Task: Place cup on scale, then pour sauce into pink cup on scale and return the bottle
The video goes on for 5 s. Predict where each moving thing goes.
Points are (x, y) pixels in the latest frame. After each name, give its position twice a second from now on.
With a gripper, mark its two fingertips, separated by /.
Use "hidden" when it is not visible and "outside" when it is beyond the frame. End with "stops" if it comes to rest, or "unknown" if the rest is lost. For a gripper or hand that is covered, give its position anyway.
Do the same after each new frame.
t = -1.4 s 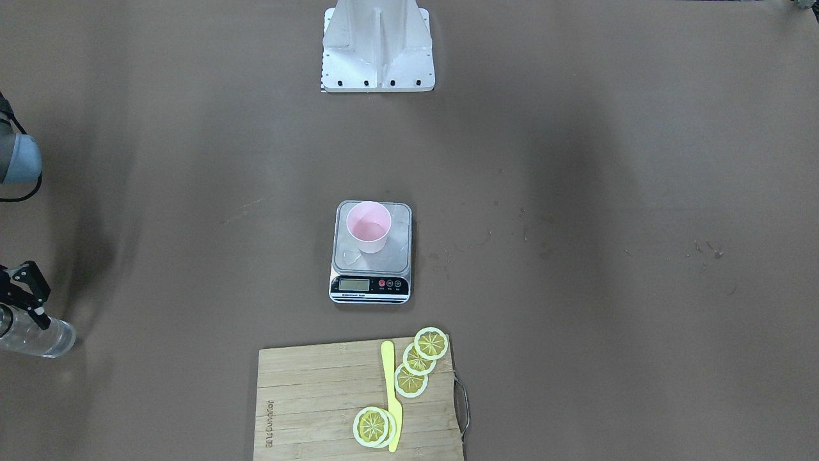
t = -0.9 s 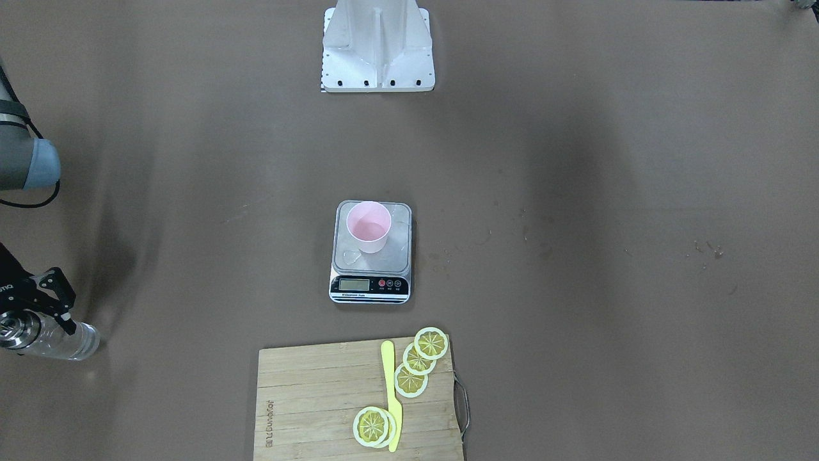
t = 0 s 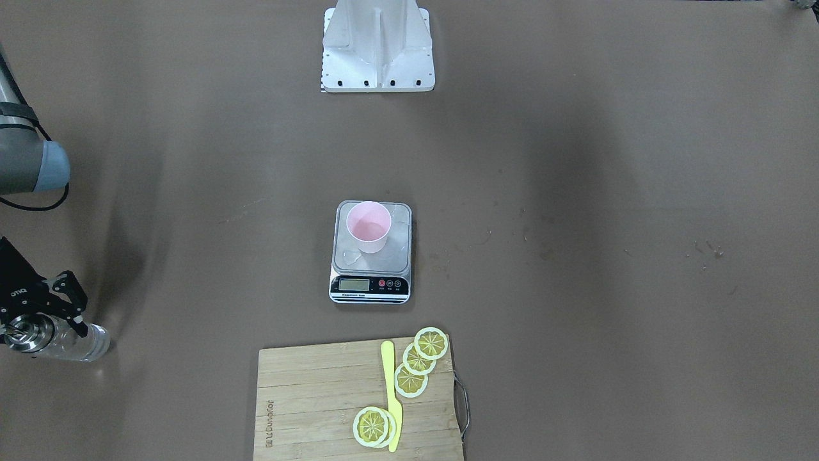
robot's right gripper: (83, 336)/(41, 354) (87, 336)/(45, 354) (88, 336)/(45, 354) (94, 329)/(35, 355) (91, 324)/(31, 350) (82, 302)/(22, 327) (68, 273)/(9, 296) (50, 233)/outside outside outside outside

